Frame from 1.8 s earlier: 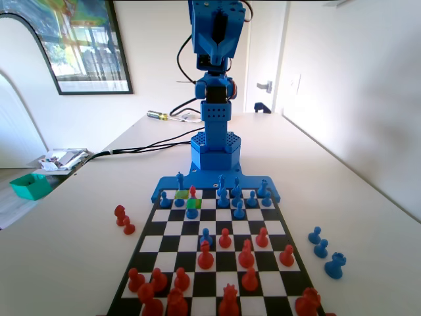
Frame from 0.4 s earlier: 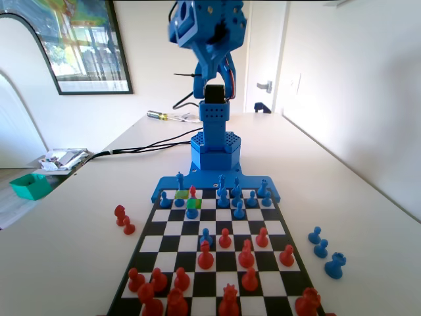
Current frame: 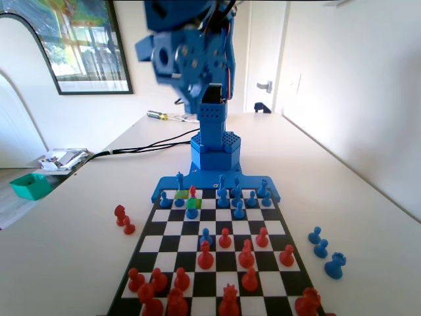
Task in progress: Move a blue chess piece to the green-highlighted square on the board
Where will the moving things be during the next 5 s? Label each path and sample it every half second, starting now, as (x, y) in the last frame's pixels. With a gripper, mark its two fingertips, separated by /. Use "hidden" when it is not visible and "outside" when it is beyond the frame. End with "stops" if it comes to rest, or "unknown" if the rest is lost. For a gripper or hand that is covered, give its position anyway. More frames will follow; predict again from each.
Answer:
red chess bishop: (193, 196) (193, 196) (193, 196) (193, 196) (193, 196) (193, 196) (193, 196) (190, 186) (157, 164) (137, 175) (127, 199)
gripper: (190, 134)/(190, 134) (179, 166)/(185, 163) (187, 187)/(194, 182) (191, 200)/(199, 195) (193, 206)/(200, 200) (191, 209)/(198, 205) (192, 209)/(193, 208) (188, 198)/(190, 197) (160, 172)/(161, 171) (137, 183)/(139, 182) (123, 208)/(125, 208)

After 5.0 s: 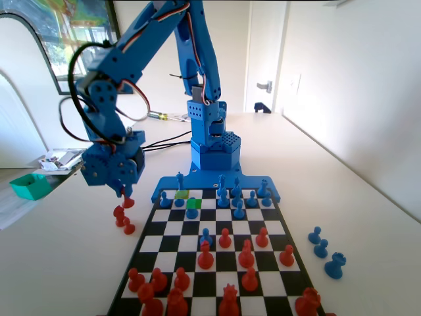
red chess bishop: (127, 199) (136, 205) stops
gripper: (123, 208)/(125, 208) (132, 216)/(133, 215) (137, 210)/(146, 208) (145, 153)/(152, 151) (186, 176)/(195, 173) (187, 188)/(197, 183) (185, 182)/(196, 177) (175, 186)/(186, 182) (179, 193)/(190, 189) (180, 195)/(183, 193) (183, 189)/(185, 188)

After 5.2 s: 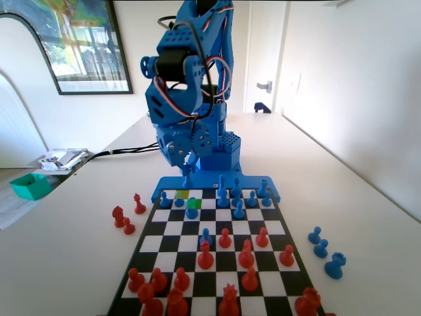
blue chess king: (187, 177) (195, 182) (191, 191) (193, 194) stops
gripper: (187, 186)/(189, 185) (194, 191)/(196, 190) (190, 199)/(193, 198) (191, 203)/(194, 203) (193, 204)/(196, 203) (193, 198)/(201, 194) (191, 150)/(198, 148) (191, 89)/(194, 89) (200, 82)/(200, 82) (210, 82)/(210, 82) (211, 77)/(211, 77)

